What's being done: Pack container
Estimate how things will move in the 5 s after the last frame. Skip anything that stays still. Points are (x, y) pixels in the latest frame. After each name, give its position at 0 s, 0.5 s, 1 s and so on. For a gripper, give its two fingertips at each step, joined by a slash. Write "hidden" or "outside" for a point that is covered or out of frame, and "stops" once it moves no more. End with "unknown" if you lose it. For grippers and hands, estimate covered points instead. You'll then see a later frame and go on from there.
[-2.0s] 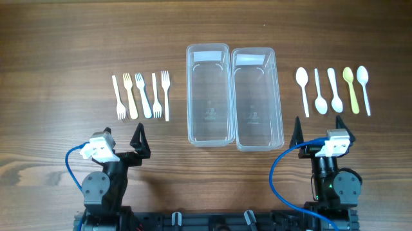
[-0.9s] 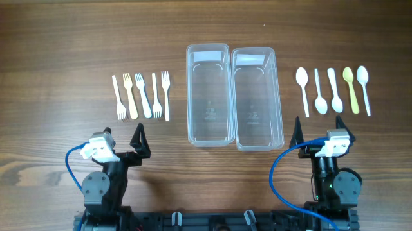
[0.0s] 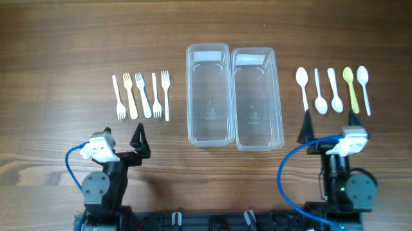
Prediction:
white plastic spoon: (303, 90) (303, 90) (303, 90) (303, 90) (303, 90) (303, 90) (303, 90) (303, 90) (304, 90) (305, 82) (295, 68)
robot's right gripper: (310, 109)/(351, 108) (311, 69)/(351, 68) (303, 67)/(338, 63) (305, 68)/(326, 66) (297, 80)/(314, 78) (297, 88)/(310, 87) (299, 92)/(313, 92) (296, 91)/(309, 90) (301, 89)/(302, 88) (305, 81)/(306, 81) (286, 58)/(287, 58)

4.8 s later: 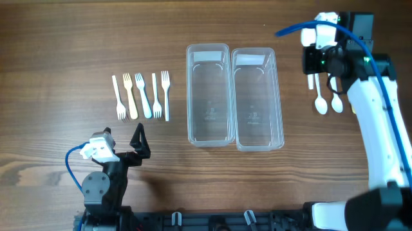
white plastic spoon: (309, 58) (274, 83) (245, 104) stops
white plastic spoon: (320, 93) hidden hidden (320, 93) (320, 93) (320, 93) (319, 92) (314, 83) (294, 87) (271, 94) (248, 102)
robot's right gripper: (306, 53)/(306, 53) (260, 72)/(261, 72) (244, 78)/(267, 72) (316, 64)/(347, 66) (315, 79)/(336, 81) (309, 87)/(328, 89) (318, 88)/(319, 88) (311, 81)/(311, 81) (295, 66)/(295, 65) (258, 72)/(258, 72) (248, 82)/(258, 81)

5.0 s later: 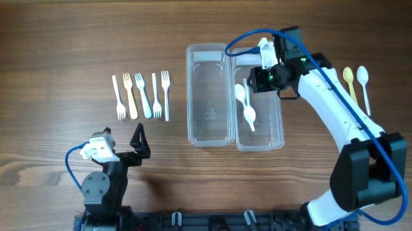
white plastic spoon with wide handle: (339, 91) hidden (339, 91) (339, 91) (339, 91) (338, 91) (336, 91) (330, 89) (325, 76) (311, 71) (283, 81)
robot's right gripper: (248, 82)/(258, 81) (280, 69)/(301, 68) (334, 68)/(353, 69) (330, 81)/(347, 83) (326, 85)/(343, 86) (328, 87)/(338, 88) (326, 91)/(338, 92) (329, 91)/(330, 91) (317, 83)/(319, 83) (311, 66)/(312, 66) (261, 77)/(263, 77)

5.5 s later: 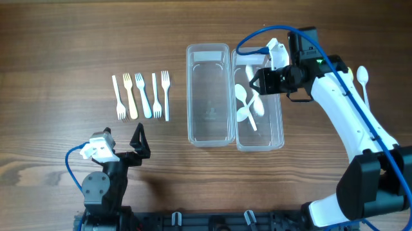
yellow plastic spoon: (351, 89) (351, 89) hidden (351, 89) (351, 89) (351, 89) (343, 88) (336, 87) (332, 86) stops
robot's right gripper: (251, 84)/(261, 83) (254, 76)/(268, 74) (318, 67)/(346, 69) (335, 82)/(360, 87) (339, 79)/(363, 84) (332, 85)/(355, 88) (333, 87)/(349, 89) (314, 83)/(331, 83) stops

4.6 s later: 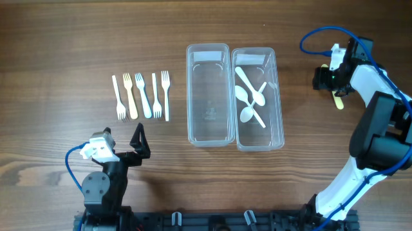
yellow plastic spoon: (332, 86) (332, 86) (332, 86) (329, 85) (317, 85) (315, 86) (315, 86) (315, 87) (315, 86) (308, 83) (308, 83)
robot's right gripper: (314, 82)/(333, 84) (313, 82)/(333, 84) (318, 83)/(333, 84) (326, 82)/(328, 83) (317, 80)/(318, 81) (320, 61)/(322, 61) (320, 60)/(331, 65) (315, 75)/(331, 81) (311, 77)/(326, 81) (309, 78)/(309, 78) (309, 78)/(309, 78)

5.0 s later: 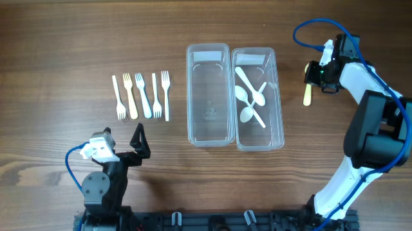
yellow plastic spoon: (308, 83) (309, 87) (309, 87) (308, 87) (309, 88) (309, 89) (310, 89) (308, 88) (307, 88) (311, 92) (311, 92)
robot's right gripper: (309, 78)/(309, 78) (310, 80)/(311, 81) (311, 81)/(311, 81) (309, 79)/(311, 80) (304, 79)/(314, 82) (304, 86)/(313, 90) (304, 92)/(311, 96) (307, 95)/(307, 96) (305, 95)/(305, 95) (305, 92)/(309, 94) (301, 100)/(311, 107)

